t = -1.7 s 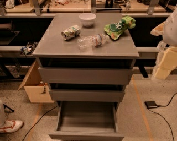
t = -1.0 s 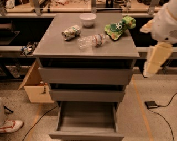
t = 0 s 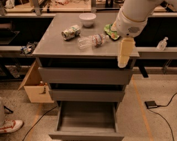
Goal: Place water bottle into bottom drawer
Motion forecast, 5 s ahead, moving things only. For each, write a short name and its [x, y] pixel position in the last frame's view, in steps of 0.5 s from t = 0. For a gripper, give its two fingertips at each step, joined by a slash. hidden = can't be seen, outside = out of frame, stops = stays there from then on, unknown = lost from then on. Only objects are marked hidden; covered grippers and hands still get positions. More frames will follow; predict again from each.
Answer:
clear plastic water bottle: [93, 41] [93, 41] [93, 41] [93, 41] [93, 41] [93, 41] [94, 42] [96, 41] [98, 40] [97, 40] [100, 41]
robot gripper with yellow fingers: [122, 67]/[120, 59] [115, 61]/[113, 52] [108, 54]/[105, 45] [101, 51]/[99, 42] [97, 51]/[95, 42] [95, 53]/[92, 43] [95, 52]/[93, 44] [95, 50]/[93, 44] [96, 48]/[95, 42] [95, 49]/[94, 43] [97, 50]/[96, 44]

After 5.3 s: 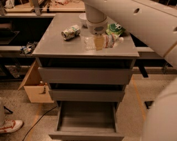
clear plastic water bottle: [103, 42] [107, 62] [109, 69] [108, 82] [105, 100] [100, 108] [97, 111] [95, 114] [93, 116] [92, 117] [90, 115]
robot gripper with yellow fingers: [99, 51]/[98, 45] [103, 71]/[102, 64] [105, 78]/[103, 71] [104, 91]/[103, 84] [100, 107]/[101, 100] [96, 115]/[97, 108] [92, 117]/[94, 110] [90, 120]/[92, 114] [89, 122]/[91, 116] [88, 122]/[90, 116] [86, 120]/[88, 115]

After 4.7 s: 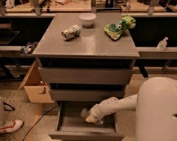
clear plastic water bottle: [91, 117] [89, 114] [89, 114] [89, 114] [89, 114] [88, 114] [89, 116] [91, 118] [91, 119] [91, 120] [89, 120]
robot gripper with yellow fingers: [87, 122]/[89, 116] [86, 119]/[87, 114] [85, 119]/[87, 113] [85, 119]/[87, 113] [85, 119]/[86, 114] [84, 119]/[86, 114] [85, 120]/[87, 115] [87, 122]/[88, 117] [87, 123]/[89, 118] [86, 124]/[88, 117] [86, 126]/[88, 115]

